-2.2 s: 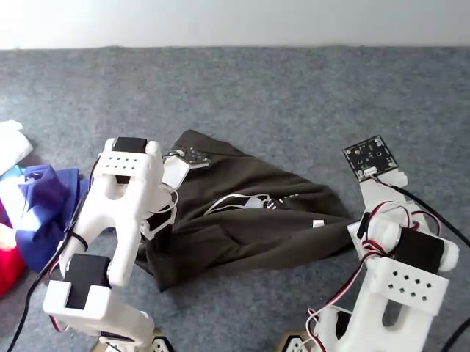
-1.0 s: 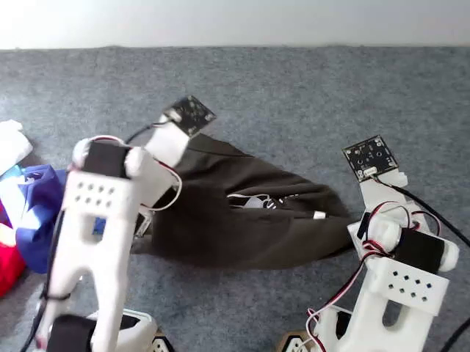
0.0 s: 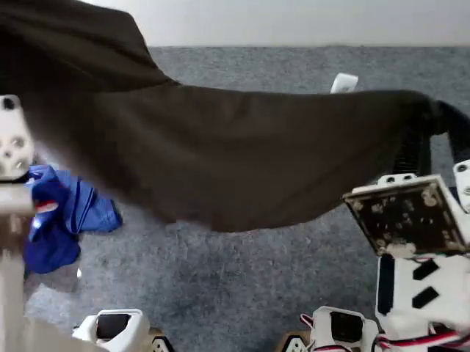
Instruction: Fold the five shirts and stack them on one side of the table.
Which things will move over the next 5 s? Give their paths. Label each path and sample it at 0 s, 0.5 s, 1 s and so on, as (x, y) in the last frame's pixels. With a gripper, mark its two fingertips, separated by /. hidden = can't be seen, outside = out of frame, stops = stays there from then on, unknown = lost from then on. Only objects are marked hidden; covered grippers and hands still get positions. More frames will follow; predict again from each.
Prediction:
dark brown printed T-shirt: (202, 131) (197, 172) (197, 202) (209, 199) (227, 179) (240, 162) (235, 158) (230, 170) (228, 188) (228, 193) (230, 194)
left gripper: (1, 26)/(12, 26) outside outside outside outside (117, 13)/(123, 16) (128, 36)/(134, 39) (134, 85)/(140, 88) (130, 152)/(136, 155) (127, 191)/(133, 194) (126, 207)/(132, 210)
right gripper: (426, 109)/(440, 106) (443, 129)/(457, 127) (459, 154)/(467, 155) (442, 142)/(447, 143) (405, 102)/(411, 102) (371, 71)/(378, 70) (354, 75)/(361, 73) (342, 111)/(348, 108) (339, 164)/(345, 161) (340, 185)/(346, 182) (343, 191)/(349, 187)

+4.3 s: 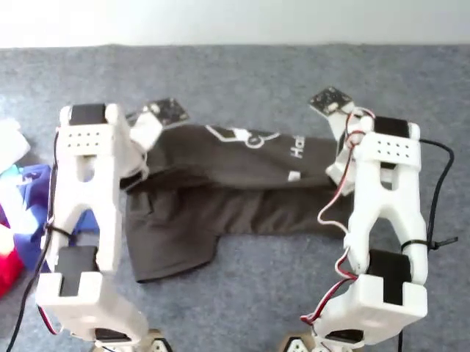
left gripper: (128, 185)/(134, 188) (127, 200)/(133, 203) (126, 216)/(132, 219) (109, 227)/(125, 237) (65, 218)/(86, 226) (16, 205)/(38, 208) (1, 223)/(16, 221) (1, 223)/(16, 221) (1, 224)/(17, 222) (2, 231)/(19, 227) (3, 235)/(20, 230)
right gripper: (339, 183)/(344, 180) (342, 189)/(347, 185) (345, 194)/(350, 190) (349, 210)/(363, 201) (311, 199)/(328, 189) (263, 180)/(281, 172) (191, 205)/(206, 193) (199, 252)/(212, 239) (168, 221)/(182, 208) (147, 220)/(157, 208) (153, 229)/(161, 218)

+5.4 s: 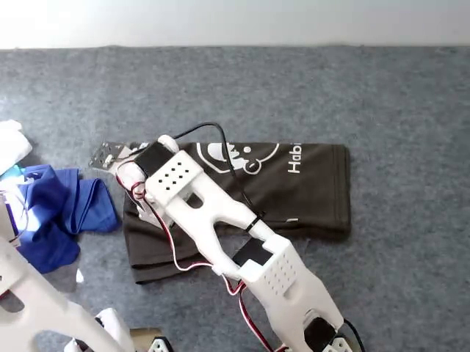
dark brown printed T-shirt: (228, 198) (228, 198) (228, 198) (227, 199) (231, 194) (236, 188) stops
right gripper: (169, 230)/(178, 220) (154, 276)/(163, 257) (159, 282)/(167, 263) (158, 268)/(162, 263) (166, 234)/(170, 229) (173, 199)/(178, 195) (181, 188)/(186, 184) (179, 185)/(185, 179) (173, 184)/(182, 176) (177, 186)/(187, 177) (213, 192)/(224, 186)

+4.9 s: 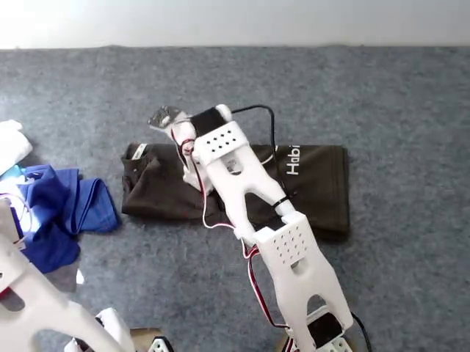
dark brown printed T-shirt: (236, 187) (236, 187) (236, 187) (236, 187) (236, 187) (252, 189) (280, 191) (269, 189) (257, 187) (249, 182) (248, 180)
right gripper: (209, 194)/(219, 188) (230, 183)/(242, 177) (290, 183)/(312, 180) (316, 185)/(342, 185) (318, 188)/(334, 188) (338, 189)/(345, 190) (363, 188)/(369, 189) (324, 180)/(330, 179) (271, 172)/(277, 169) (221, 167)/(227, 163) (237, 166)/(247, 160)

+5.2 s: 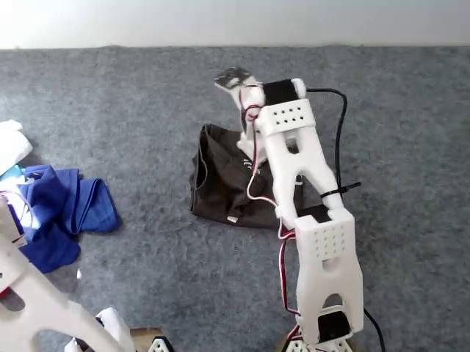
left gripper: (6, 238)/(24, 232) (6, 238)/(24, 232) (7, 237)/(25, 231) (13, 236)/(31, 229) (17, 235)/(35, 228) stops
right gripper: (256, 166)/(269, 158) (207, 189)/(219, 181) (207, 180)/(219, 170) (203, 194)/(214, 184) (220, 195)/(233, 186) (271, 211)/(288, 204) (281, 217)/(302, 210) (282, 204)/(303, 197) (286, 182)/(307, 176) (290, 162)/(312, 156) (284, 179)/(310, 172)

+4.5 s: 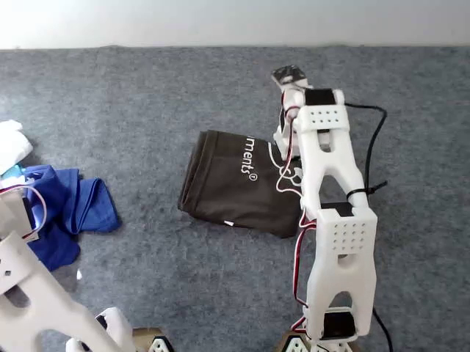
dark brown printed T-shirt: (245, 183) (245, 183) (245, 183) (245, 183) (248, 186) (262, 183) (291, 169) (290, 161) (290, 161) (290, 161) (292, 158)
right gripper: (290, 162)/(312, 156) (284, 179)/(310, 172) (279, 195)/(308, 187) (273, 212)/(306, 203) (277, 215)/(304, 204) (297, 203)/(317, 191) (342, 169)/(350, 156) (333, 155)/(344, 139) (316, 159)/(337, 156) (299, 162)/(330, 173) (295, 166)/(323, 177)

